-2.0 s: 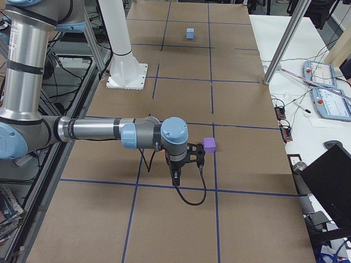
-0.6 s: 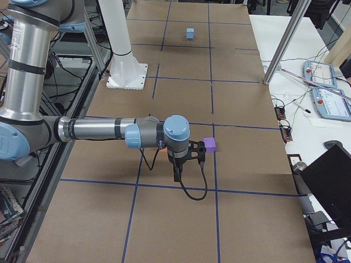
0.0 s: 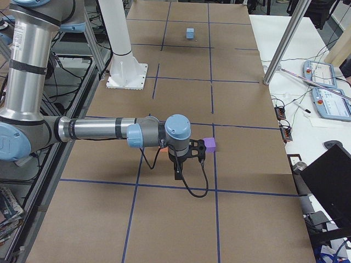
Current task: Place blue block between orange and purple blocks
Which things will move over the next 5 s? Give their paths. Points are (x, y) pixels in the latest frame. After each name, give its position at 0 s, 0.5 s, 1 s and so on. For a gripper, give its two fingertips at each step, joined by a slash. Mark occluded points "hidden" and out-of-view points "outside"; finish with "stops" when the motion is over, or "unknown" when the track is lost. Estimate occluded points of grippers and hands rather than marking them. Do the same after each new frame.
light blue block: (190, 33) (190, 33) (190, 33) (190, 33) (191, 35) (195, 40) (194, 52) (190, 67) (188, 76) hidden hidden
robot's left gripper: outside/(189, 4) (192, 13)/(190, 18) (192, 23)/(191, 28) (190, 28)/(189, 33) (189, 33)/(188, 38) (194, 40)/(194, 42) (190, 58)/(189, 62) (188, 73)/(187, 77) (187, 74)/(186, 79) (190, 62)/(189, 68) (191, 38)/(190, 42)
robot's right gripper: (178, 158)/(179, 177) (178, 158)/(178, 176) (178, 157)/(178, 176) (178, 157)/(178, 176) (178, 157)/(178, 176) (178, 156)/(178, 174) (178, 155)/(178, 174) (178, 154)/(179, 173) (179, 152)/(181, 170) (191, 132)/(192, 148) (200, 96)/(199, 110)

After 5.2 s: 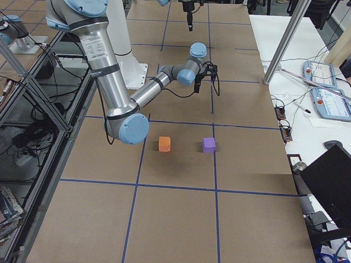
light blue block: hidden hidden (188, 76) (188, 76) (188, 82) (188, 93) (185, 114) (182, 135) (182, 143) stops
robot's left gripper: (191, 30)/(190, 33) (190, 19)/(188, 23) (190, 19)/(188, 22) (190, 19)/(188, 22) (190, 19)/(188, 22) (190, 19)/(188, 22) (190, 19)/(188, 22) (190, 19)/(188, 22) (190, 19)/(188, 23) (190, 19)/(189, 23) (195, 17)/(192, 22)
robot's right gripper: (199, 81)/(197, 94) (198, 68)/(195, 78) (192, 70)/(190, 79) (190, 72)/(189, 80) (190, 76)/(190, 81) (189, 92)/(190, 97) (185, 120)/(186, 126) (183, 136)/(184, 142) (183, 139)/(184, 146) (190, 134)/(191, 147) (204, 137)/(207, 152)

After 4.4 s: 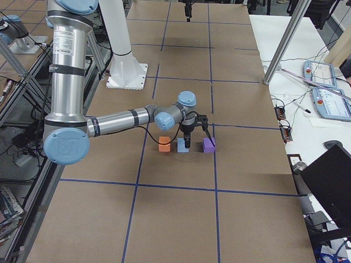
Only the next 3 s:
robot's left gripper: (190, 19)/(189, 23) (193, 18)/(191, 23) (199, 9)/(196, 15) outside/(199, 2) outside stops
robot's right gripper: (187, 136)/(188, 148) (202, 135)/(204, 149) (204, 146)/(207, 163) (196, 154)/(200, 172) (196, 155)/(201, 173) (196, 151)/(200, 170) (196, 151)/(200, 170)

